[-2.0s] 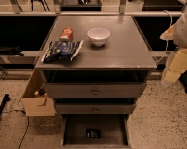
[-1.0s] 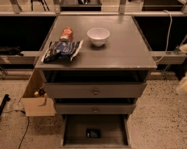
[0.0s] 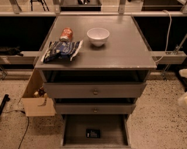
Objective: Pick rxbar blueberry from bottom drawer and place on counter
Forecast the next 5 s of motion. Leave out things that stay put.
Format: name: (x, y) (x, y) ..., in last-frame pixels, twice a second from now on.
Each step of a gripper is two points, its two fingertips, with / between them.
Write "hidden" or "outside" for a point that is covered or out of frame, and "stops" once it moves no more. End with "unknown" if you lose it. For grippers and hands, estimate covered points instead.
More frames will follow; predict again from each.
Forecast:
robot gripper: (180, 72)/(179, 102) (172, 78)/(172, 104) (169, 81)/(168, 104) (163, 97)/(160, 118) (157, 113)/(152, 131) (147, 119)/(136, 136) (145, 119)/(133, 134) (138, 114)/(127, 132) (137, 109)/(124, 131) (136, 110)/(123, 132) (131, 112)/(119, 135)

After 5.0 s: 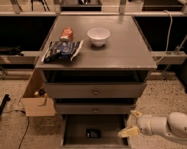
robot gripper: (131, 112)/(119, 135) (128, 112)/(116, 135) (127, 114)/(115, 135) (126, 115)/(114, 137) (124, 118)/(112, 140) (120, 119)/(109, 139) (115, 117)/(104, 136) (114, 121)/(103, 140) (112, 125)/(101, 143) (112, 124)/(100, 143) (111, 124)/(98, 142)

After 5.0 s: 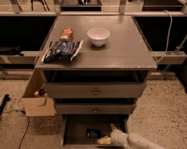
dark blue rxbar blueberry bar: (93, 133) (93, 133) (93, 133) (93, 133) (93, 133) (93, 133) (93, 133) (95, 130) (96, 129) stops
robot gripper: (111, 124)/(98, 142) (110, 125)/(97, 142) (108, 127)/(95, 144) (106, 124)/(94, 140) (105, 124)/(93, 140) (103, 123)/(91, 140) (102, 123)/(89, 140) (100, 124)/(92, 135) (98, 125)/(92, 133) stops

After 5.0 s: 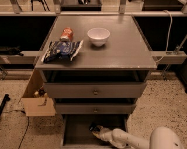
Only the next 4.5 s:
dark blue rxbar blueberry bar: (96, 129) (98, 129) (100, 129) (104, 129) (111, 129) (111, 128) (113, 126) (114, 123) stops
robot gripper: (97, 126)/(93, 132) (100, 126)/(95, 133) (102, 126)/(97, 133) (106, 125)/(101, 133) (113, 125)/(108, 133) (113, 125)/(109, 131) (115, 122)/(113, 124) (116, 118)/(114, 120) stops

